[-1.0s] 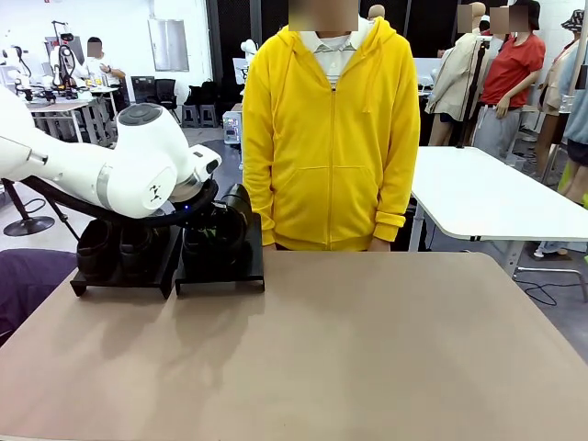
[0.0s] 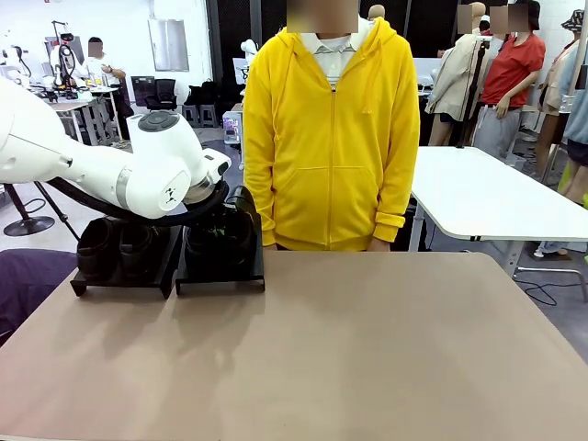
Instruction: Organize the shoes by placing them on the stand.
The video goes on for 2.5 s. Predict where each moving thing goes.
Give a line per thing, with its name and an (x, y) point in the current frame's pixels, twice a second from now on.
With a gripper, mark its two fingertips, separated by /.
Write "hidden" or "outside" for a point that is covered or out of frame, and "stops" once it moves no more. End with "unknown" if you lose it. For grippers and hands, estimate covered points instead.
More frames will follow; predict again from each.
robot's left gripper: (221, 233)/(219, 233) (228, 227)/(210, 230) (241, 213)/(207, 219) (238, 206)/(197, 214) (134, 217)/(83, 241) (60, 294)/(0, 333)

